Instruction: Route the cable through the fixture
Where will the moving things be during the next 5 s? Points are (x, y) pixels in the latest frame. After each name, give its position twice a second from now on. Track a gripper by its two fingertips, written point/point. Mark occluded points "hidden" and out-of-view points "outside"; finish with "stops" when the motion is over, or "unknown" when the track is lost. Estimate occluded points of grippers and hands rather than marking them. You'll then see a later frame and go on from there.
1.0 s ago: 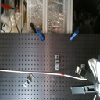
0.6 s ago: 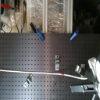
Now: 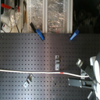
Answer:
white cable with red mark: (45, 73) (44, 73) (42, 72) (40, 71) (39, 71) (39, 70) (39, 70) (38, 70) stops
robot's right gripper: (88, 75)/(88, 74) (83, 75)/(83, 74) (81, 75)/(81, 74) (78, 74)/(78, 73) (76, 73)/(76, 72) (75, 73)/(75, 72) (75, 73)/(75, 72) (74, 74)/(74, 73) (74, 75)/(74, 74) (73, 74)/(73, 73) (72, 73)/(72, 73)

